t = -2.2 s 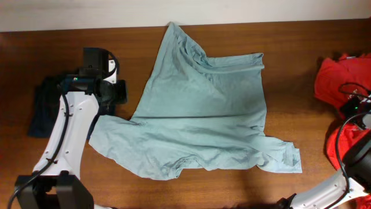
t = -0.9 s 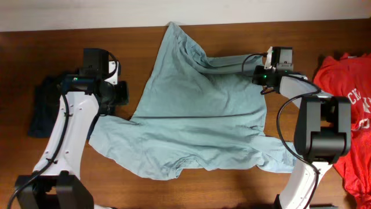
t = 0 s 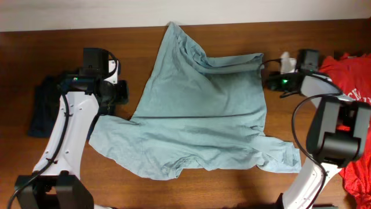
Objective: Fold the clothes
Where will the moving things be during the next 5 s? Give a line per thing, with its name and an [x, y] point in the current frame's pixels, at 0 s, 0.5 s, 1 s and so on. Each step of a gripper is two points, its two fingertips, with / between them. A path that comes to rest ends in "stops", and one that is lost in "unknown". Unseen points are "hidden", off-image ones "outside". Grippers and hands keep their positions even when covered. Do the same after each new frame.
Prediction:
light blue t-shirt: [196, 115] [196, 115] [196, 115] [196, 115] [196, 115] [220, 107] [227, 106] [229, 106] [231, 105] [227, 102] [208, 94]
robot's left gripper: [115, 96]/[126, 95] [115, 96]/[126, 95] [115, 94]/[126, 93] [115, 94]/[126, 93] [115, 94]/[126, 93] [115, 94]/[127, 93] [118, 100]/[136, 98] [134, 107]/[149, 108] [144, 107]/[144, 107] [130, 71]/[130, 71] [108, 49]/[108, 48]
robot's right gripper: [262, 82]/[271, 83] [253, 83]/[257, 83] [309, 98]/[313, 101] [259, 84]/[270, 86] [258, 85]/[259, 86] [298, 96]/[298, 96] [306, 101]/[319, 117] [312, 79]/[328, 99] [296, 76]/[313, 93] [286, 76]/[303, 89] [266, 81]/[286, 90]

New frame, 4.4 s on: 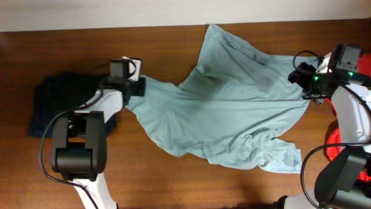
light blue t-shirt: [231, 104] [212, 96] [196, 89] stops
robot's left gripper: [138, 81]/[138, 81] [109, 53]/[109, 53] [95, 29]/[107, 27] [122, 53]/[129, 52] [161, 71]/[171, 74] [184, 125]/[192, 131] [212, 149]/[216, 159] [222, 157]/[224, 170] [223, 152]/[224, 164] [215, 143]/[217, 155] [210, 148]/[211, 153]
robot's right gripper: [288, 76]/[305, 90] [269, 80]/[289, 90] [261, 84]/[283, 92] [250, 104]/[272, 111] [248, 108]/[271, 115] [247, 108]/[271, 115] [249, 104]/[274, 113] [253, 103]/[277, 113] [257, 106]/[279, 118] [256, 104]/[278, 115] [256, 104]/[277, 115]

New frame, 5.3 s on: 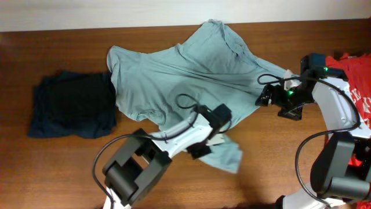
light blue t-shirt: [195, 90] [192, 93] [187, 95] [184, 96] [184, 96] [184, 95] [185, 95] [188, 96] [189, 95] [194, 93] [195, 97]
robot's left gripper: [191, 150]/[191, 150] [153, 155]/[153, 155] [127, 148]/[127, 148] [124, 147]/[124, 147] stops
robot's right gripper: [256, 103]/[277, 114] [262, 88]/[284, 98] [262, 102]/[281, 110] [272, 109]/[277, 111] [268, 98]/[279, 102] [242, 93]/[242, 93] [262, 92]/[262, 92] [281, 82]/[282, 82] [238, 83]/[238, 83] [262, 86]/[262, 86] [291, 85]/[291, 85]

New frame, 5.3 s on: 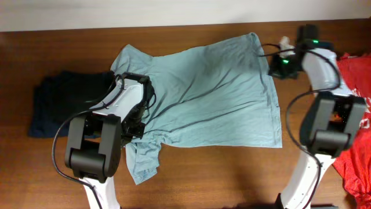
robot's left gripper: [121, 147]/[121, 147] [121, 147]/[121, 147] [121, 147]/[121, 147] [120, 144]/[123, 145] [131, 87]/[144, 89] [154, 83]/[154, 83] [148, 63]/[148, 63] [147, 49]/[147, 49] [127, 30]/[137, 30] [84, 23]/[104, 25] [84, 104]/[104, 104]
robot's right gripper: [266, 72]/[267, 72] [261, 69]/[262, 69] [270, 72]/[270, 72] [268, 78]/[269, 79] [264, 88]/[268, 89] [257, 90]/[261, 91] [257, 91]/[261, 92] [260, 94]/[267, 96] [279, 98]/[293, 106] [304, 87]/[324, 95] [294, 123]/[321, 135]

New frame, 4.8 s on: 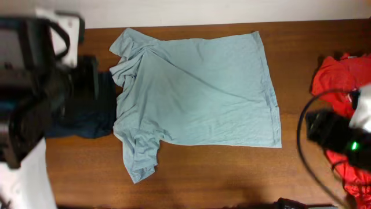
robot's left gripper: [80, 72]/[101, 73] [118, 139]/[134, 137] [129, 172]/[143, 166] [128, 180]/[137, 175] [126, 181]/[137, 172] [130, 184]/[136, 178] [136, 178]/[136, 178] [124, 187]/[124, 187] [115, 185]/[115, 185] stops
robot's right gripper: [305, 116]/[331, 126] [273, 126]/[293, 140] [266, 126]/[284, 140] [266, 126]/[284, 140] [266, 126]/[284, 140] [266, 126]/[284, 140] [266, 126]/[284, 140] [270, 129]/[290, 144] [272, 136]/[289, 149] [296, 151]/[296, 151] [270, 134]/[285, 146]

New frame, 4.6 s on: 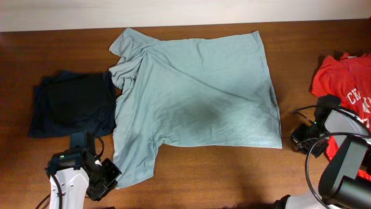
light blue t-shirt: [190, 99] [190, 99] [192, 101] [199, 107] [200, 109] [200, 110] [200, 105] [201, 98] [201, 93] [201, 90] [201, 89]
robot's left gripper: [115, 185]/[115, 185] [115, 185]/[115, 185] [115, 185]/[115, 185] [121, 193]/[121, 193] [122, 197]/[122, 197] [123, 195]/[123, 195] [115, 164]/[115, 164] [112, 132]/[112, 132] [109, 99]/[109, 99] [103, 91]/[116, 89] [105, 93]/[120, 91]
robot's right gripper: [297, 150]/[297, 151] [269, 135]/[282, 145] [284, 146]/[284, 147] [297, 158]/[297, 158] [296, 163]/[296, 163] [296, 161]/[296, 161] [292, 140]/[293, 141] [291, 123]/[291, 123] [293, 107]/[294, 107] [280, 100]/[292, 111] [284, 93]/[301, 103]

